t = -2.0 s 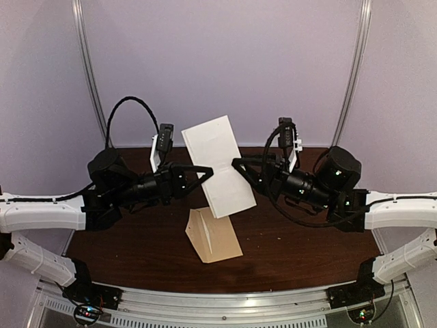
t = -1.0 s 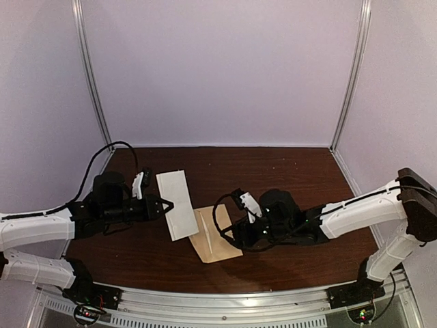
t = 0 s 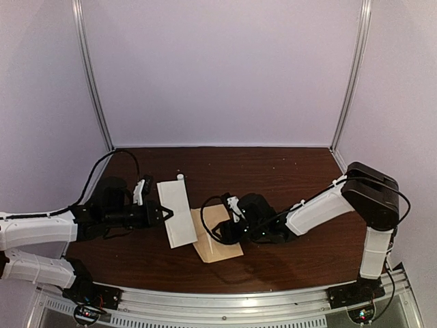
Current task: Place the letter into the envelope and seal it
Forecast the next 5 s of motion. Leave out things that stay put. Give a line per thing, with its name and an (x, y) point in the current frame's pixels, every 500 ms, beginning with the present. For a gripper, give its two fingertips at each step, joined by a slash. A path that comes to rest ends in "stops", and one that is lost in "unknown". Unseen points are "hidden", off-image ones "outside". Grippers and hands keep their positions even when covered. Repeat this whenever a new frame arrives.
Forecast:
folded white letter: (177, 214) (181, 216) (185, 217) (200, 221) (208, 225) (209, 228) (209, 231) (210, 233) (210, 234) (210, 236) (209, 214)
brown paper envelope: (215, 233) (222, 233) (232, 233) (233, 234) (233, 234) (233, 234) (232, 234) (231, 234) stops
robot's left gripper: (172, 213)/(172, 213) (175, 215)/(175, 215) (178, 217)/(178, 217) (197, 220)/(197, 220) (204, 225)/(204, 225) (204, 227)/(204, 227) (202, 231)/(202, 231) (202, 232)/(202, 232) (202, 235)/(202, 234) (202, 235)/(202, 235) (203, 223)/(203, 223)
robot's right gripper: (214, 231)/(228, 226) (222, 227)/(236, 225) (233, 227)/(247, 227) (243, 213)/(258, 214) (249, 224)/(264, 224) (245, 233)/(258, 233) (243, 234)/(255, 234) (241, 234)/(253, 234) (239, 234)/(251, 235) (238, 235)/(250, 235) (241, 223)/(258, 224)

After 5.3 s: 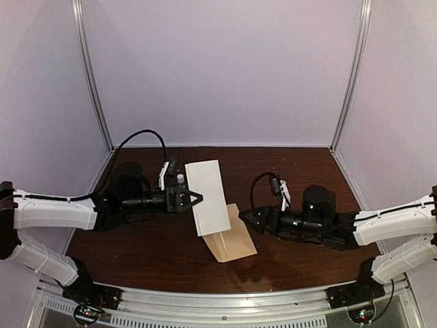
folded white letter: (208, 197) (208, 196) (208, 195) (206, 205) (204, 217) (202, 230) (200, 235) stops
robot's left gripper: (201, 198)/(201, 198) (202, 197)/(202, 197) (203, 197)/(203, 197) (202, 198)/(202, 198) (197, 211)/(197, 211) (195, 234)/(195, 234) (193, 235)/(193, 235) (192, 239)/(192, 239) (194, 238)/(194, 238) stops
robot's right gripper: (239, 215)/(253, 213) (225, 222)/(229, 221) (222, 219)/(222, 219) (223, 218)/(223, 218) (230, 214)/(244, 213) (238, 230)/(254, 230) (237, 240)/(251, 240) (234, 241)/(248, 241) (232, 242)/(246, 242) (231, 243)/(245, 243) (228, 246)/(241, 245)

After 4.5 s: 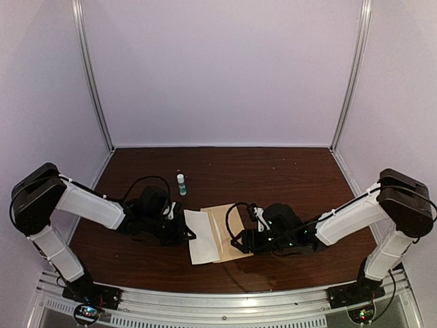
brown paper envelope: (224, 234) (225, 234) (225, 234) (223, 234) (220, 235) (218, 235) (214, 236) (212, 236) stops
robot's left gripper: (195, 237)/(195, 237) (195, 236)/(195, 236) (195, 236)/(195, 236) (195, 236)/(195, 236) (195, 236)/(195, 236) (195, 237)/(195, 236) (196, 238)/(196, 238) (201, 236)/(201, 236) (196, 235)/(202, 233) (187, 230)/(196, 228) (189, 234)/(195, 233)
robot's right gripper: (231, 244)/(245, 243) (228, 246)/(242, 245) (232, 231)/(247, 231) (232, 232)/(247, 232) (228, 233)/(241, 233) (225, 236)/(239, 236) (223, 239)/(236, 239) (221, 239)/(234, 239) (226, 236)/(240, 236) (231, 229)/(245, 229) (230, 235)/(242, 235)

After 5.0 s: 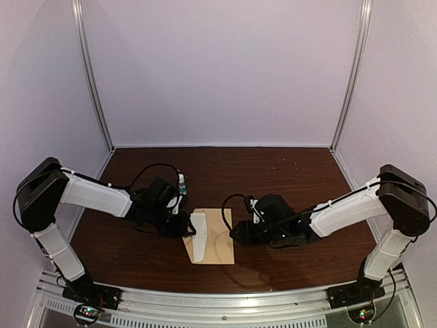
robot's left gripper: (188, 234)/(195, 233) (192, 231)/(196, 230) (191, 232)/(195, 231) (193, 231)/(196, 231) (197, 230)/(200, 230) (200, 230)/(203, 229) (195, 227)/(201, 226) (191, 249)/(198, 248) (193, 250)/(200, 249) (195, 251)/(202, 250) (198, 251)/(204, 250)
robot's right gripper: (230, 235)/(242, 235) (228, 236)/(237, 236) (227, 237)/(236, 237) (225, 236)/(233, 237) (223, 235)/(231, 236) (223, 235)/(230, 235) (224, 230)/(235, 231) (228, 249)/(238, 250) (226, 253)/(235, 254) (224, 254)/(233, 255) (223, 254)/(231, 255)

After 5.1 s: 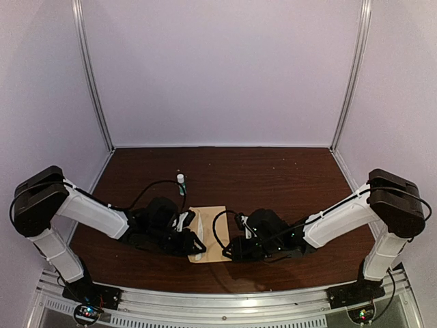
robot's left gripper: (199, 251)/(205, 250) (196, 250)/(202, 248) (190, 253)/(198, 251) (192, 253)/(200, 251) (194, 253)/(201, 251) (196, 253)/(203, 251) (198, 253)/(205, 251) (193, 251)/(201, 249) (195, 251)/(204, 249) (198, 250)/(207, 248) (187, 222)/(201, 221)
robot's right gripper: (223, 254)/(231, 255) (223, 254)/(231, 255) (223, 254)/(231, 255) (222, 254)/(229, 255) (222, 254)/(228, 255) (221, 254)/(228, 255) (221, 254)/(227, 255) (222, 253)/(230, 253) (221, 252)/(229, 253) (220, 252)/(227, 252) (219, 232)/(234, 233)

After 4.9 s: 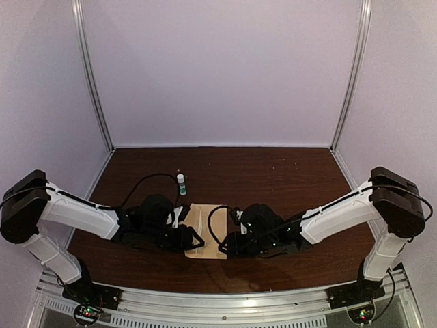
green and white glue stick: (182, 185) (182, 185) (182, 185) (182, 185) (182, 185) (182, 184) (192, 176) (214, 188) (218, 193) (223, 198) (227, 202)
white glue stick cap: (180, 178) (180, 178) hidden hidden hidden hidden (185, 166) (203, 176) (207, 181) (211, 185) (213, 186)
robot's left gripper: (193, 245)/(204, 243) (160, 177)/(178, 175) (173, 173)/(191, 177) (176, 177)/(187, 179) (180, 177)/(186, 178) (179, 174)/(183, 176) (192, 167)/(195, 168) (211, 169)/(212, 171) (218, 179)/(219, 181) (219, 179)/(219, 181) (220, 182)/(220, 184)
robot's right gripper: (219, 248)/(229, 249) (231, 208)/(253, 207) (240, 205)/(263, 206) (238, 208)/(260, 209) (239, 210)/(261, 211) (244, 202)/(264, 202) (236, 205)/(249, 198) (228, 203)/(233, 196) (218, 204)/(219, 200) (219, 204)/(220, 202) (222, 208)/(223, 205)

